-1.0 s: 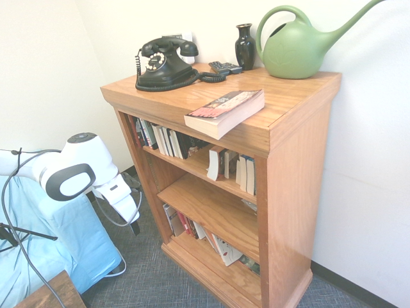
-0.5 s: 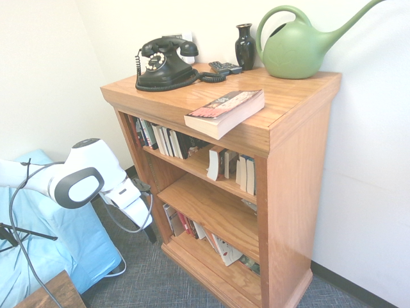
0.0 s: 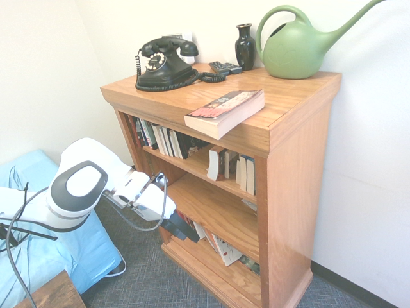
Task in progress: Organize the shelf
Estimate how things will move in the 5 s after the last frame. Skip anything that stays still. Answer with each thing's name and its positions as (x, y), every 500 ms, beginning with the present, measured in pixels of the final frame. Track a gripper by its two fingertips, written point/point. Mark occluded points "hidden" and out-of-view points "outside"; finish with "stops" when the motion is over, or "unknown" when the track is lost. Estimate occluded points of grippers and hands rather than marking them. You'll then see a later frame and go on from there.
thick paperback book with red and black cover: (225, 113) (225, 113) (225, 113) (225, 113) (225, 113) (225, 113) (225, 113) (225, 112) (227, 110) (220, 110) (199, 123)
robot gripper: (197, 241)/(184, 239) (204, 178)/(201, 196) (203, 166)/(202, 187) (198, 125)/(211, 158) (183, 120)/(197, 151) (187, 102)/(197, 136) (197, 96)/(201, 130) (201, 101)/(201, 129) (204, 108)/(201, 128) (195, 112)/(189, 129) (174, 125)/(167, 139)

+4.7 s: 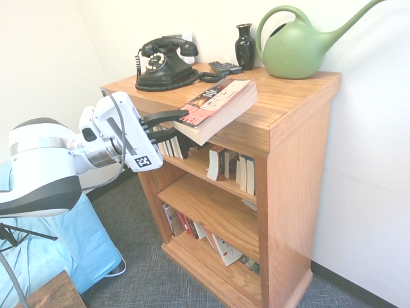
thick paperback book with red and black cover: (215, 110) (189, 132) (163, 154) (155, 166) (156, 169) (166, 162) (168, 157) (174, 158) (182, 156) (187, 143) (195, 143)
robot gripper: (188, 113)/(182, 130) (164, 133)/(157, 145) (139, 154)/(133, 161) (136, 166)/(130, 167) (142, 168)/(136, 165) (156, 157)/(149, 154) (158, 153)/(151, 150) (164, 157)/(157, 154) (173, 155)/(166, 152) (179, 138)/(172, 136) (188, 140)/(182, 137)

